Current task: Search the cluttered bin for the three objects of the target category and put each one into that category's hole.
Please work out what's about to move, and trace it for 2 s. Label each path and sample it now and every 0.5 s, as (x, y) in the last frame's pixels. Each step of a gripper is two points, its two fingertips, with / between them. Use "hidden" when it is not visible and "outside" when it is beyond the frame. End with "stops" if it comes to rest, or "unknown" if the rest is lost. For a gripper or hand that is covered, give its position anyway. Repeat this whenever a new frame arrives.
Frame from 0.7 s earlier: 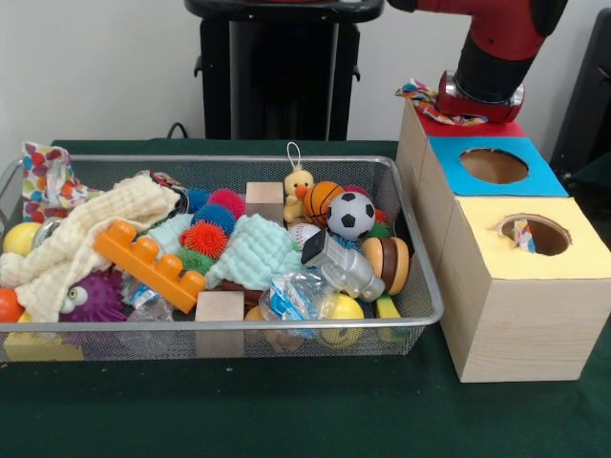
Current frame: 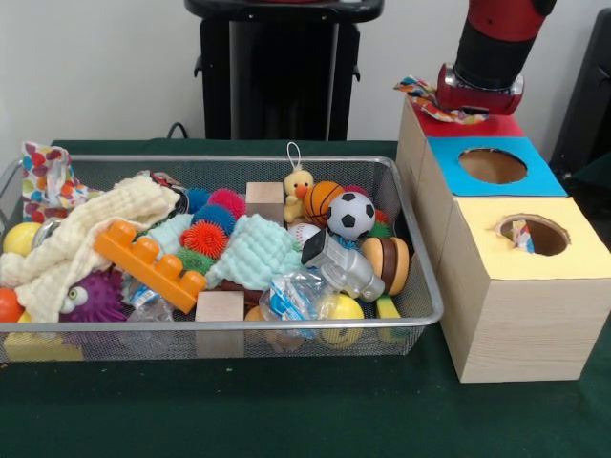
gripper: (460, 146)/(460, 146) (460, 144)/(460, 144) (461, 144)/(461, 144) (462, 142)/(452, 141) (467, 143)/(443, 140)

